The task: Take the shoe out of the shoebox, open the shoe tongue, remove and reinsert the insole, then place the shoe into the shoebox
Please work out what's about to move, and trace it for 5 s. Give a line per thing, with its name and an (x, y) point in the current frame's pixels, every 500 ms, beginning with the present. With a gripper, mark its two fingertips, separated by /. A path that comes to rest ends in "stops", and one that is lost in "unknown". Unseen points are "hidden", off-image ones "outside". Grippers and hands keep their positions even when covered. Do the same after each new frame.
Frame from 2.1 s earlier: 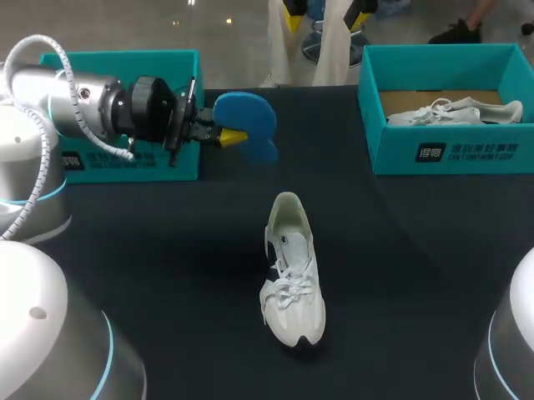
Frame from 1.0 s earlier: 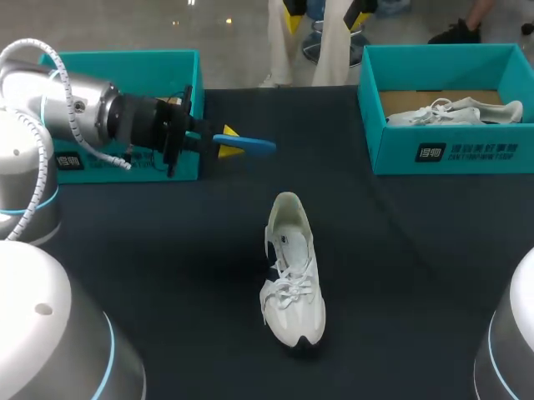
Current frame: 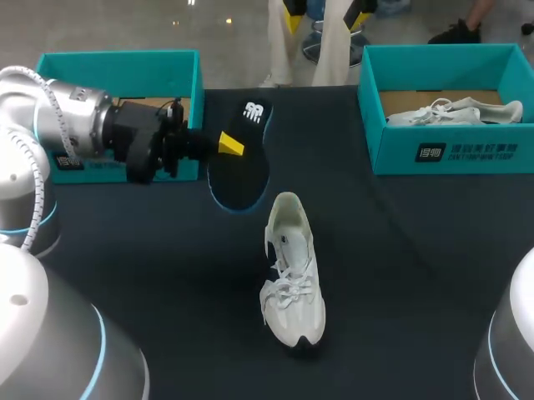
black and blue insole: (241, 157) (241, 157) (237, 151) (228, 141) stops
left gripper: (244, 151)/(241, 157) (242, 152)/(241, 157) (238, 148)/(237, 154) (229, 146)/(229, 152) (228, 143)/(228, 149) stops
right gripper: (293, 33)/(350, 31) (293, 33)/(350, 31) (293, 33)/(350, 31) (293, 33)/(350, 31) (293, 33)/(350, 31) (293, 32)/(350, 31) (296, 41)/(349, 49) (312, 59)/(351, 82) (317, 65)/(350, 94) (312, 62)/(346, 92) (302, 88)/(321, 117)

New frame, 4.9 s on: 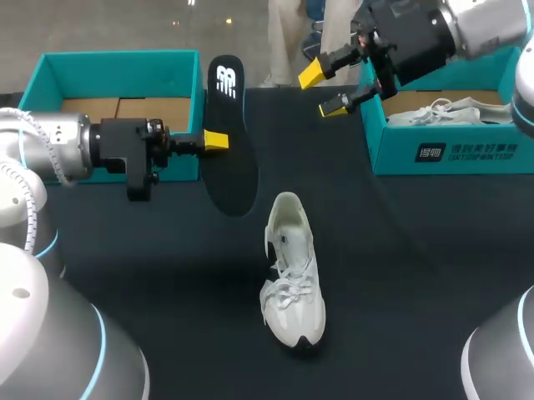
right gripper: (300, 83)/(321, 112) (308, 107)/(319, 136) (297, 127)/(306, 153) (262, 123)/(275, 149) (231, 126)/(245, 153) (226, 131)/(239, 155) (227, 136)/(236, 152) (229, 141)/(233, 150) (231, 138)/(236, 152) (239, 139)/(244, 152) (239, 142)/(243, 149)

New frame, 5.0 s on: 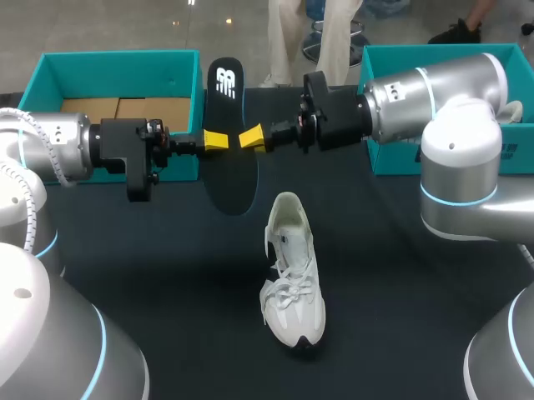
black and blue insole: (228, 139) (228, 139) (228, 139) (236, 147) (253, 153) (257, 153) stops
left gripper: (229, 142)/(229, 148) (229, 142)/(229, 148) (228, 142)/(228, 148) (225, 141)/(221, 163) (210, 140)/(201, 174) (205, 141)/(195, 177) (204, 141)/(195, 177) (196, 130)/(176, 175) (188, 140)/(156, 185) (182, 144)/(150, 187) (178, 145)/(146, 184)
right gripper: (239, 142)/(243, 149) (236, 140)/(239, 149) (234, 140)/(237, 149) (243, 148)/(246, 155) (260, 153)/(262, 160) stops

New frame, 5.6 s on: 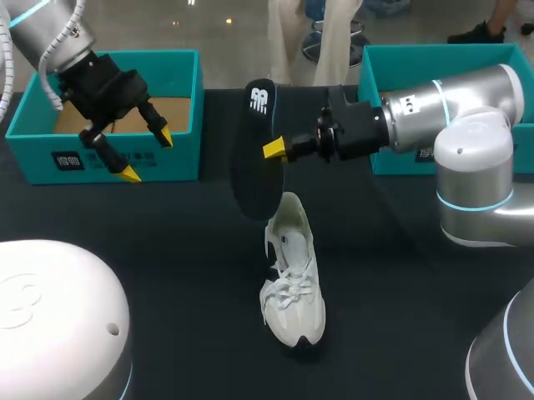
black and blue insole: (257, 152) (270, 149) (282, 145) (292, 144) (293, 156) (294, 168) (295, 175) (295, 174) (295, 176) (295, 186) (295, 195)
left gripper: (173, 147)/(141, 182) (174, 146)/(145, 180) (176, 146)/(149, 178) stops
right gripper: (264, 152)/(265, 159) (276, 149)/(278, 156) (288, 146)/(290, 152) (297, 146)/(300, 151) (297, 157)/(300, 162) (298, 168)/(300, 173) (298, 175)/(300, 180) (298, 175)/(300, 180) (299, 178)/(300, 183) (299, 188)/(300, 193) (299, 197)/(300, 202)

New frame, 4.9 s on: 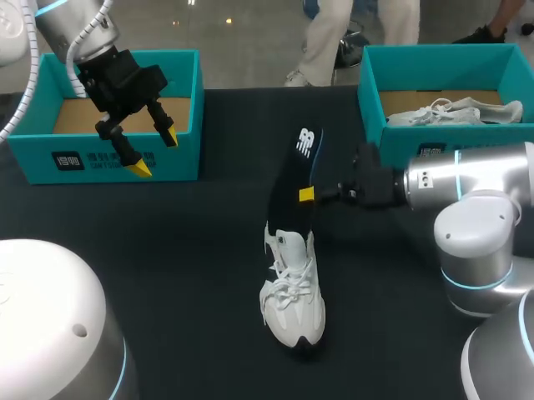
black and blue insole: (295, 194) (295, 200) (294, 206) (294, 212) (293, 218) (293, 223) (293, 222) (292, 223) (291, 238) (291, 238) (291, 247)
right gripper: (300, 196)/(300, 201) (295, 200)/(297, 205) (291, 204)/(293, 209) (289, 210)/(292, 215) (292, 218)/(295, 223) (295, 224)/(297, 230) (291, 210)/(300, 225) (296, 210)/(299, 215) (295, 228)/(297, 233) (291, 213)/(299, 226) (291, 222)/(296, 230)

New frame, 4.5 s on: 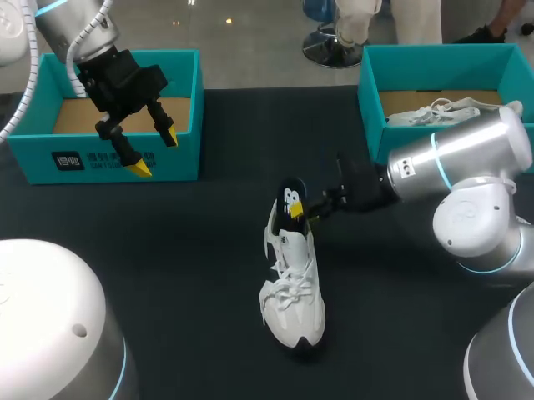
black and blue insole: (291, 238) (291, 247) (291, 255) (293, 256) (290, 255) (289, 265) stops
right gripper: (291, 213)/(299, 226) (291, 222)/(296, 230) (290, 226)/(294, 233) (285, 215)/(295, 228) (288, 214)/(291, 218) (286, 226)/(289, 230) (282, 222)/(291, 234) (278, 219)/(292, 234) (279, 219)/(291, 231) (283, 222)/(289, 228) (282, 224)/(288, 232)

